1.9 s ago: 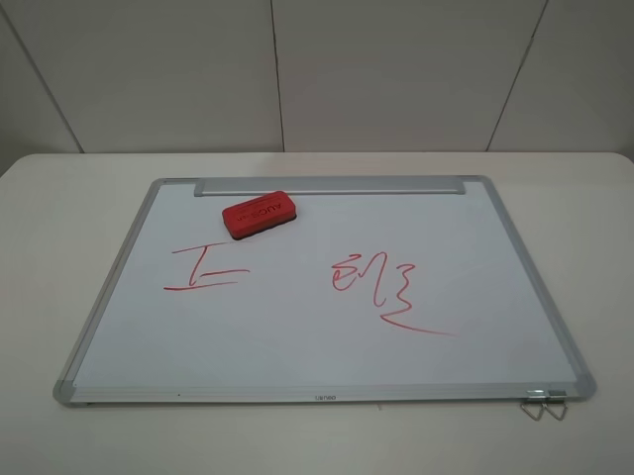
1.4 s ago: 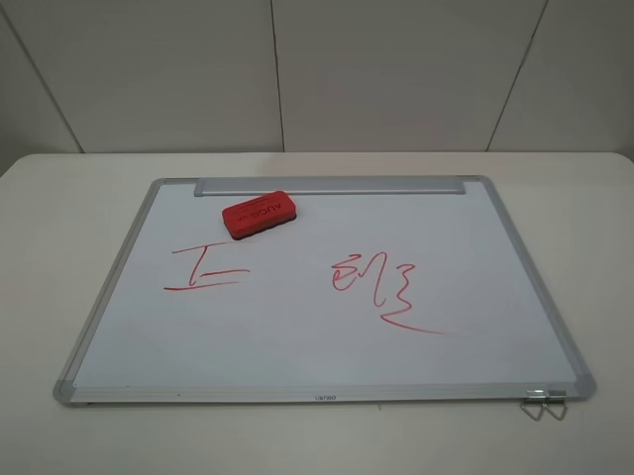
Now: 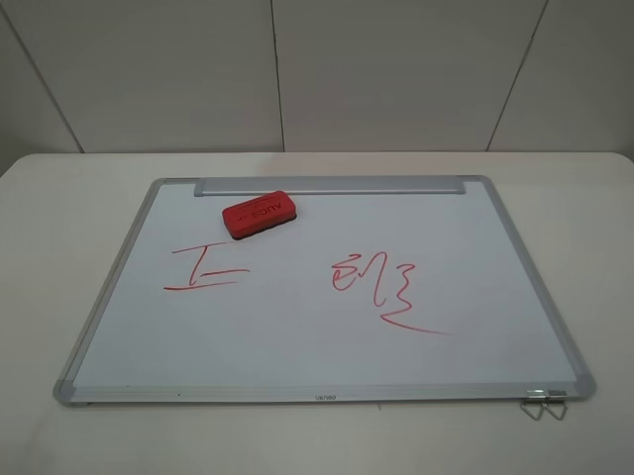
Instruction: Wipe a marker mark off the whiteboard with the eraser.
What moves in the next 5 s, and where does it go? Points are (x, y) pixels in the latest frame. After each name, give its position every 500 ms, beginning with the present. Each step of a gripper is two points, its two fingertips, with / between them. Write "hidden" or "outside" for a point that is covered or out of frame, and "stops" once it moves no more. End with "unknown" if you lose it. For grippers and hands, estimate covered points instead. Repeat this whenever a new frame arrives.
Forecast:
red whiteboard eraser: (259, 215) (259, 215) (259, 215) (259, 215) (259, 215) (259, 215) (259, 215) (259, 215) (256, 211) (249, 201) (226, 222)
black robot gripper: outside (141, 163)/(146, 164) (232, 182)/(239, 186) (257, 198)/(267, 208) (259, 196)/(272, 209) (259, 201)/(275, 219) (259, 206)/(276, 229) (259, 207)/(275, 229) (253, 203)/(273, 222) (240, 191)/(271, 209) (214, 210)/(250, 229)

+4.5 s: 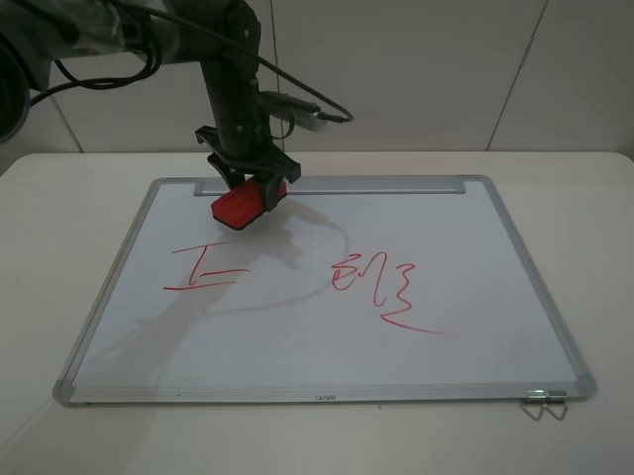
red whiteboard eraser: (249, 201) (225, 223) (197, 238) (172, 250) (170, 255) (216, 258) (268, 262) (271, 263) (272, 278) (274, 294) (276, 310)
black robot gripper: (240, 191)/(270, 209) (213, 211)/(250, 230) (182, 228)/(222, 241) (156, 241)/(197, 251) (153, 246)/(194, 257) (201, 249)/(240, 263) (253, 252)/(290, 268) (254, 253)/(291, 268) (255, 268)/(293, 285) (257, 283)/(295, 302) (259, 298)/(297, 319)

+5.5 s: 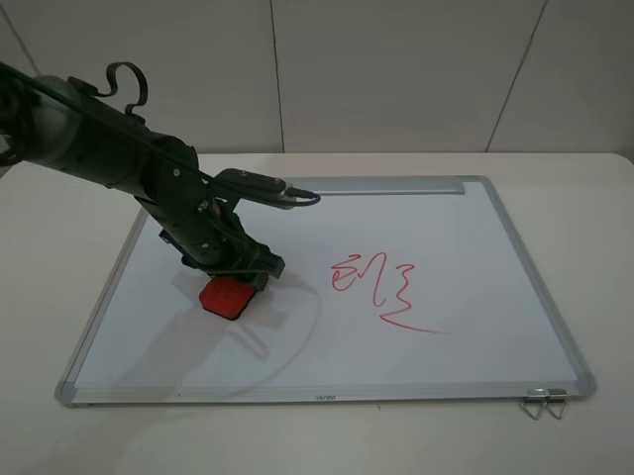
red whiteboard eraser: (238, 286) (171, 267) (129, 314) (95, 354) (105, 345) stops
black robot gripper: (218, 277)/(260, 289) (154, 260)/(196, 268) (110, 307)/(157, 312) (75, 342)/(128, 346) (90, 317)/(136, 322) (103, 276)/(114, 280) outside outside outside outside outside

